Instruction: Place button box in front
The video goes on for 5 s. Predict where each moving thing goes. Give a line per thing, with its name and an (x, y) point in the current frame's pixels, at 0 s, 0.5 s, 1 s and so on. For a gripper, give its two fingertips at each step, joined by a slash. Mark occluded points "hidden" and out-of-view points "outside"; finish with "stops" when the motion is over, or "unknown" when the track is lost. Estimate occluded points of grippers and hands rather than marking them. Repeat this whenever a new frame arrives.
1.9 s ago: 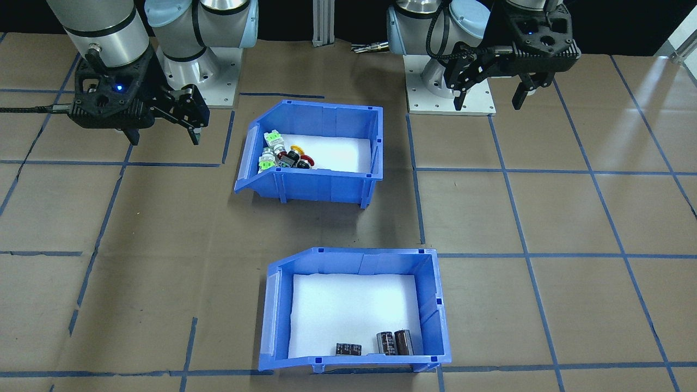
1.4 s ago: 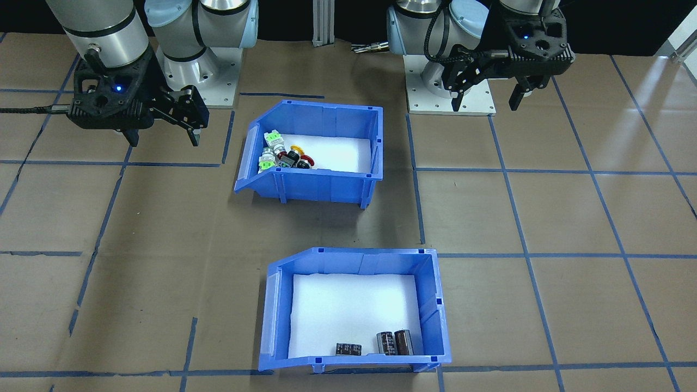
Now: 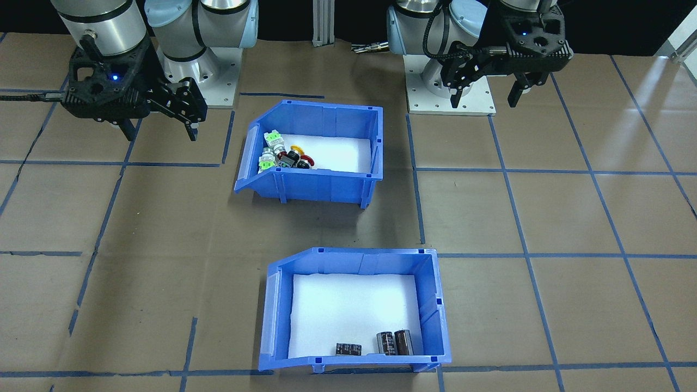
left gripper: (131, 139)/(193, 139) (129, 144)/(192, 140) (131, 167)/(195, 151) (170, 200)/(224, 174) (244, 231)/(278, 201) (308, 255)/(325, 222) (347, 264)/(355, 228) (384, 272)/(382, 234) (383, 276)/(381, 239) (382, 279)/(380, 243) (376, 274)/(376, 260)
right gripper: (454, 107)/(512, 106) (452, 101)/(509, 100) (447, 100)/(502, 99) (429, 102)/(481, 97) (400, 103)/(447, 94) (377, 103)/(415, 90) (365, 100)/(389, 84) (353, 98)/(364, 79) (343, 104)/(351, 84) (333, 110)/(338, 89) (329, 113)/(332, 100)

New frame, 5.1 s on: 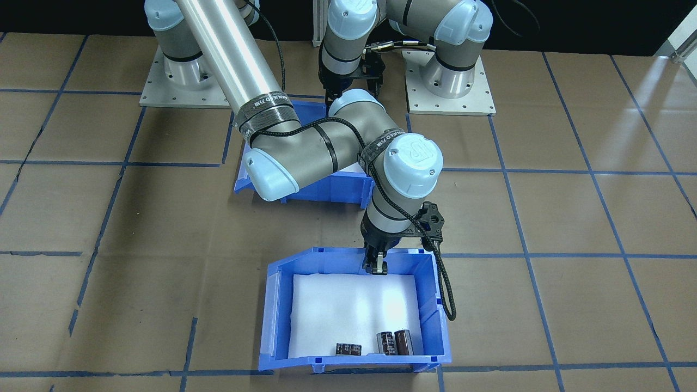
blue bin with push buttons: (313, 152) (313, 153) (314, 154) (315, 155) (314, 179) (313, 205) (313, 230) (304, 277) (294, 326) (302, 328) (310, 329)
blue bin with black capacitors: (354, 310) (304, 321) (255, 331) (205, 341) (169, 300) (134, 256) (99, 211) (93, 200) (89, 192) (116, 182) (144, 171)
left gripper: (375, 272)/(375, 265) (326, 284)/(326, 276) (277, 295)/(278, 287) (228, 306)/(230, 298) (190, 262)/(192, 254) (152, 215)/(154, 208) (115, 167)/(116, 162) (108, 156)/(109, 150) (104, 148)/(105, 143) (130, 140)/(131, 135) (159, 132)/(159, 127)
right gripper: (329, 113)/(331, 103) (327, 115)/(329, 106) (325, 116)/(327, 108) (324, 118)/(325, 111) (322, 140)/(324, 133) (321, 163)/(322, 156) (320, 186)/(321, 179) (310, 229)/(312, 222) (299, 274)/(301, 266) (306, 281)/(308, 273) (314, 287)/(316, 278)

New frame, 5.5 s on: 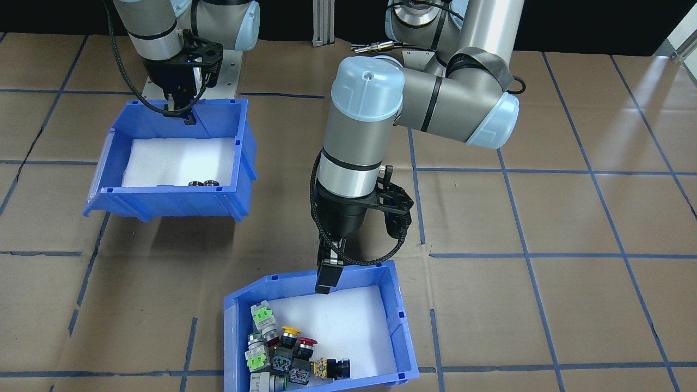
blue bin with black capacitors: (174, 160) (203, 168) (232, 175) (261, 183) (272, 182) (281, 180) (283, 180) (281, 183) (279, 186) stops
left gripper: (190, 123)/(190, 118) (219, 132)/(219, 127) (249, 142)/(249, 135) (278, 151)/(278, 144) (289, 150)/(289, 144) (297, 149)/(297, 143) (297, 150)/(298, 142) (286, 156)/(292, 139) (274, 162)/(286, 136) (244, 159)/(266, 130) (193, 150)/(230, 125)
right gripper: (322, 293)/(325, 284) (360, 228)/(379, 221) (398, 164)/(433, 158) (436, 99)/(487, 95) (443, 93)/(496, 88) (446, 95)/(500, 91) (446, 108)/(500, 106) (446, 104)/(499, 102) (446, 99)/(499, 97) (446, 95)/(499, 93) (447, 93)/(500, 89)

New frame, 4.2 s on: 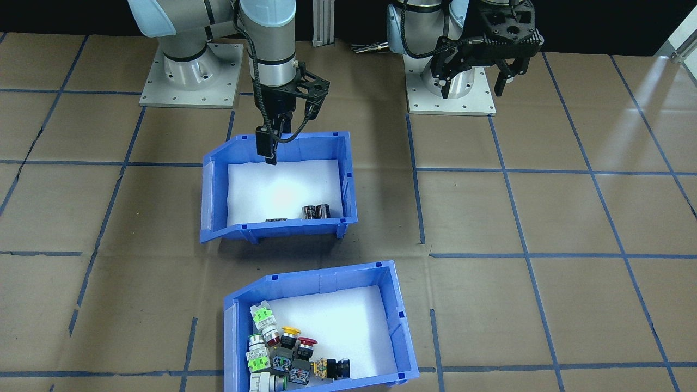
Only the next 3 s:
left gripper: (270, 163)/(284, 135) (232, 156)/(258, 127) (167, 146)/(210, 125) (87, 135)/(150, 126) (91, 152)/(156, 147) (100, 170)/(166, 168) (105, 181)/(171, 180)

